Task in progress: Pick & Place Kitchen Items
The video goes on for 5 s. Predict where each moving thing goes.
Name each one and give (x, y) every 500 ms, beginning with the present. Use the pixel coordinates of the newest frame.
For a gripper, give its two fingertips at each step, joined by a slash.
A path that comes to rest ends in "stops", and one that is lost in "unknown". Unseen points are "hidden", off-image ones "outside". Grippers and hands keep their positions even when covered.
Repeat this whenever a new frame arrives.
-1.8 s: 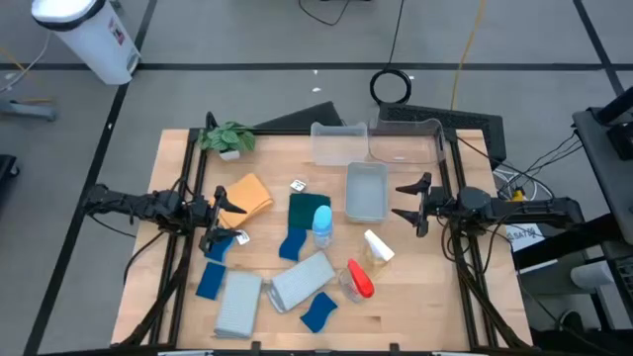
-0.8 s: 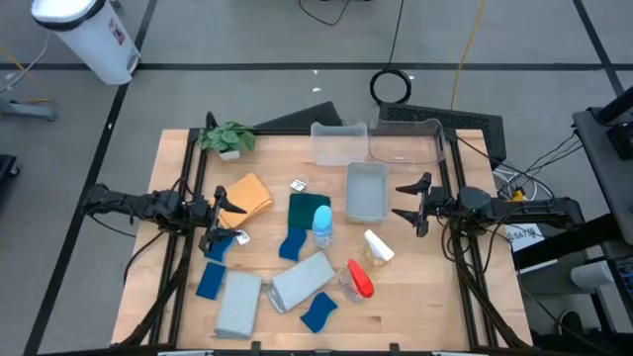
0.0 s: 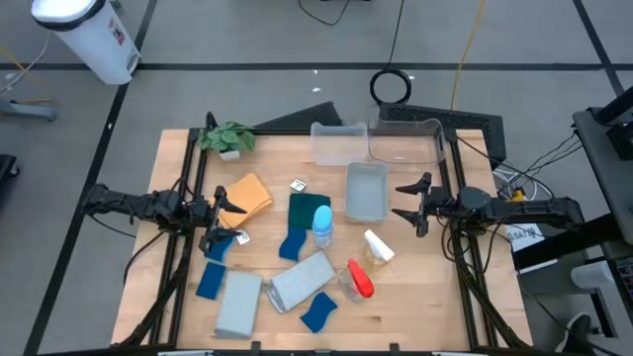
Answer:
robot's left gripper: (247, 214)/(242, 234) (247, 214)/(242, 234) (247, 214)/(242, 234) (247, 214)/(242, 234) (247, 214)/(242, 234) (247, 214)/(242, 234) (247, 214)/(242, 234) (243, 205)/(240, 227) (229, 191)/(224, 213) (222, 161)/(228, 177) (221, 158)/(229, 170)

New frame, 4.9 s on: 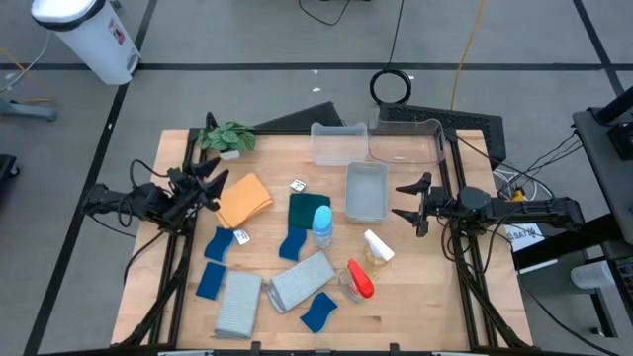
robot's left gripper: (221, 159)/(229, 171) (228, 161)/(237, 174) (245, 174)/(255, 188) (273, 191)/(279, 208) (245, 193)/(260, 197) (245, 194)/(252, 196) (239, 203)/(239, 203) (248, 199)/(248, 199) (255, 191)/(256, 191) (238, 211)/(238, 211) (239, 211)/(240, 211)

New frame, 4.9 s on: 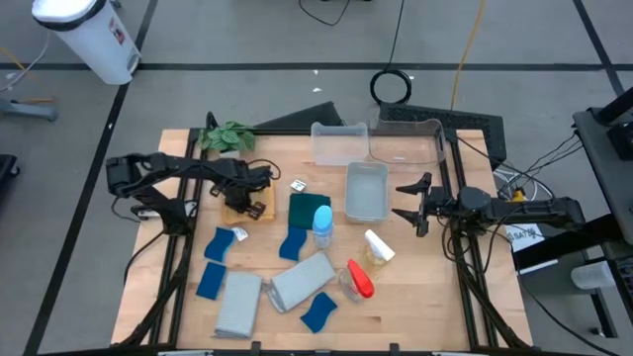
orange folded cloth: (248, 200) (248, 198) (248, 195) (248, 192) (247, 190) (247, 189) (248, 189) (248, 190) (254, 187) (262, 185) (289, 163)
robot's left gripper: (239, 213)/(239, 213) (240, 193)/(240, 193) (253, 196)/(253, 198) (258, 199)/(261, 215) (255, 207)/(260, 223) (250, 203)/(255, 218) (253, 206)/(257, 218) (256, 214)/(256, 216) (257, 216)/(257, 217) (269, 195)/(270, 195) (274, 153)/(275, 154)

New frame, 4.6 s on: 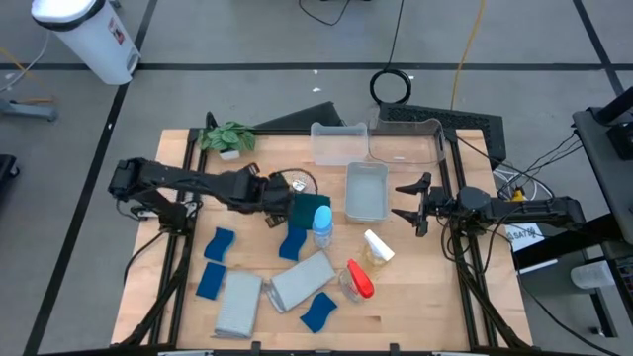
orange folded cloth: (263, 184) (295, 157) (327, 131) (356, 114) (363, 113) (346, 115) (318, 114) (320, 116) (325, 115) (329, 119) (340, 127)
robot's left gripper: (269, 188)/(270, 188) (278, 147)/(278, 147) (309, 117)/(310, 118) (346, 107)/(347, 108) (355, 119)/(355, 119) (337, 110)/(337, 110) (318, 114)/(319, 114) (315, 114)/(316, 114) (311, 109)/(311, 110) (316, 118)/(317, 118) (331, 127)/(331, 128)

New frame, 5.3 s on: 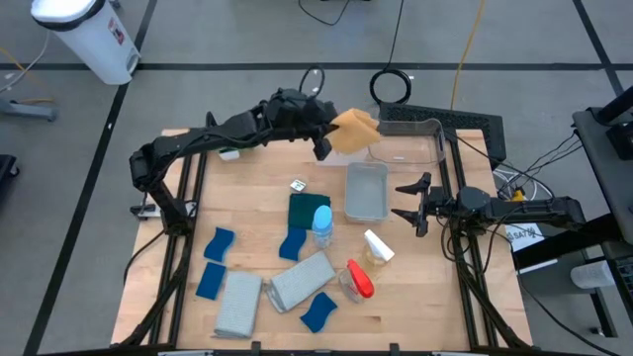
orange folded cloth: (353, 132) (365, 112) (337, 143) (326, 151) (324, 149) (324, 150) (325, 150) (325, 150) (327, 152) (334, 153) (375, 113)
robot's left gripper: (338, 124)/(338, 124) (348, 109)/(348, 109) (321, 138)/(321, 139) (317, 143)/(318, 144) (315, 139)/(316, 140) (316, 141)/(316, 142) (318, 142)/(318, 143) (316, 144)/(316, 145) (319, 146)/(319, 147) (314, 122)/(318, 134) (305, 110)/(312, 125)
robot's right gripper: (390, 212)/(393, 194) (390, 212)/(393, 194) (391, 211)/(393, 193) (392, 207)/(395, 188) (400, 200)/(401, 182) (382, 172)/(390, 152) (328, 137)/(330, 117) (322, 153)/(321, 137) (326, 150)/(325, 147) (334, 142)/(334, 142) (383, 106)/(383, 106)

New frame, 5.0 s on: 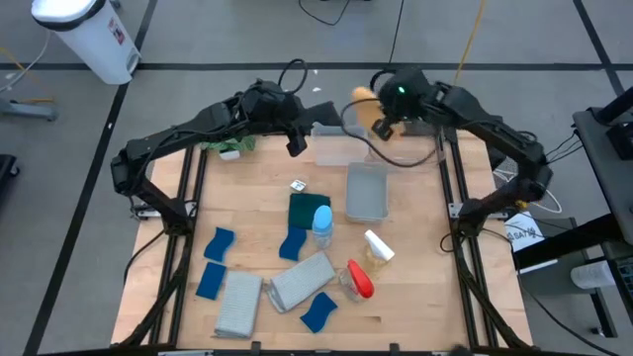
orange folded cloth: (375, 113) (400, 119) (384, 134) (397, 140) (405, 143) (407, 147) (407, 149) (407, 150) stops
robot's right gripper: (383, 106)/(383, 106) (408, 123)/(408, 123) (394, 136)/(394, 136) (415, 144)/(415, 144) (427, 145)/(428, 145) (421, 145)/(433, 143) (410, 125)/(417, 122) (420, 148)/(421, 148) (428, 151)/(428, 151) (428, 157)/(428, 157) (426, 143)/(427, 142)

